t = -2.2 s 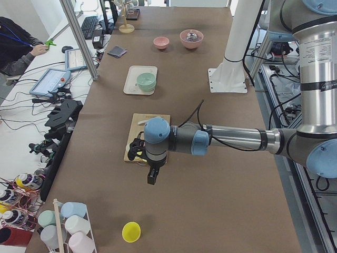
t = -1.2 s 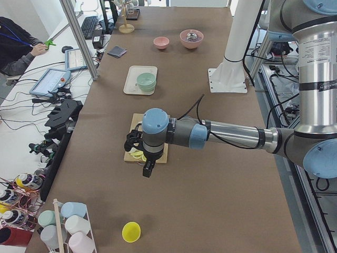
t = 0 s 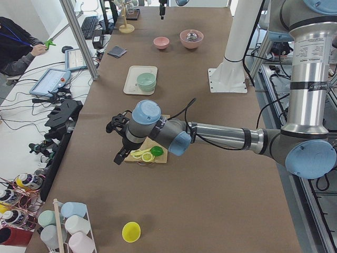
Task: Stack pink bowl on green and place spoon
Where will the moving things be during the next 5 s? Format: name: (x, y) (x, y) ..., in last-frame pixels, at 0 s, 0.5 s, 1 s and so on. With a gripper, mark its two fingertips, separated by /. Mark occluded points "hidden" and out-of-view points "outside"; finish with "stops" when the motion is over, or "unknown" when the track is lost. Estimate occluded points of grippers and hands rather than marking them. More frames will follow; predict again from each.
small pink bowl: (161, 43) (161, 43) (161, 43) (158, 44) (153, 48) (147, 51) (146, 60) (145, 71) (145, 79) stops
robot's left gripper: (119, 161)/(131, 147) (121, 163)/(134, 149) (124, 166)/(136, 152) (126, 168)/(138, 154) stops
robot's right gripper: (162, 20)/(161, 16) (163, 35)/(163, 31) (162, 39)/(162, 36) (162, 40)/(162, 40) (156, 41)/(156, 41) (148, 45)/(148, 45) (147, 59)/(147, 58) (146, 70)/(147, 70) (149, 73)/(149, 72) stops

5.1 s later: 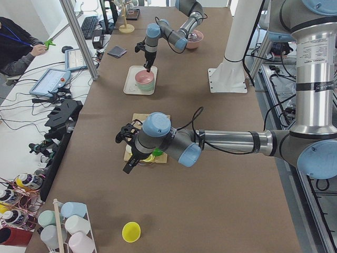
white spoon: (149, 121) (149, 121) (149, 121) (149, 121) (149, 121) (149, 121) (149, 121) (149, 121) (149, 121) (146, 107) (143, 93)
robot's left gripper: (128, 170)/(139, 155) (128, 170)/(140, 155) (128, 168)/(139, 153) (131, 152)/(137, 136) (136, 131)/(138, 117) (144, 121)/(144, 110) (145, 124)/(145, 116) (145, 124)/(145, 119) (145, 123)/(145, 120) (145, 118)/(145, 116) (141, 99)/(141, 97)
robot's right gripper: (148, 72)/(148, 72) (147, 72)/(148, 72) (144, 73)/(148, 68) (143, 57)/(146, 51) (142, 35)/(142, 30) (148, 16)/(146, 11) (153, 12)/(152, 8) (154, 12)/(153, 7) (154, 12)/(153, 7) (154, 12)/(153, 7) (159, 12)/(158, 7)

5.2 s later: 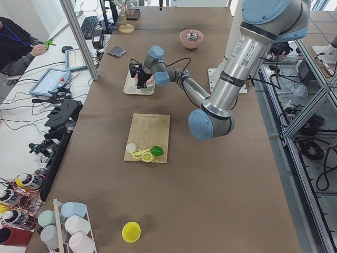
white spoon: (141, 85) (140, 78) stops
robot's left gripper: (138, 89)/(138, 87) (135, 79)/(134, 77) (139, 79)/(139, 77) (141, 80)/(140, 76) (142, 80)/(141, 71) (140, 83)/(141, 74) (126, 102)/(133, 94) (125, 142)/(136, 131) (143, 176)/(152, 160) (148, 187)/(156, 170) (144, 190)/(153, 173)
robot's right gripper: (161, 11)/(160, 7) (163, 11)/(162, 6) (163, 11)/(162, 6) (163, 10)/(162, 6) (163, 11)/(162, 6) (166, 10)/(165, 5) (168, 9)/(168, 4) stops

